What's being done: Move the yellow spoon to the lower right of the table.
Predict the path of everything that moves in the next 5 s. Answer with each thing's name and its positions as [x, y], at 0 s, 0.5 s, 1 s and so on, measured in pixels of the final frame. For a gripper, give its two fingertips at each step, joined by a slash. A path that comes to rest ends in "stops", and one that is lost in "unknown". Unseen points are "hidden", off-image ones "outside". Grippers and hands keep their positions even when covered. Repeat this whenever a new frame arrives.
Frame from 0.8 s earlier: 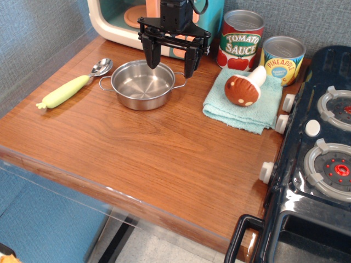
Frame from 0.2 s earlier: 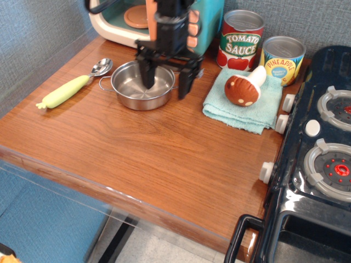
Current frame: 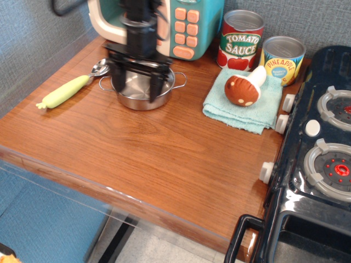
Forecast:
spoon with yellow handle: [75, 85] [75, 85] [75, 85] [75, 85] [74, 85] [71, 78] [94, 67] [155, 101] [189, 135] [206, 155] [205, 161]
black robot gripper: [119, 93]/[152, 102] [64, 74]/[96, 88] [47, 76]/[76, 90] [45, 86]/[73, 99] [51, 92]/[73, 102] [54, 89]/[71, 96] [76, 81]/[95, 87] [135, 118]/[155, 125] [169, 152]/[190, 160] [186, 172]/[208, 179] [183, 177]/[214, 186]

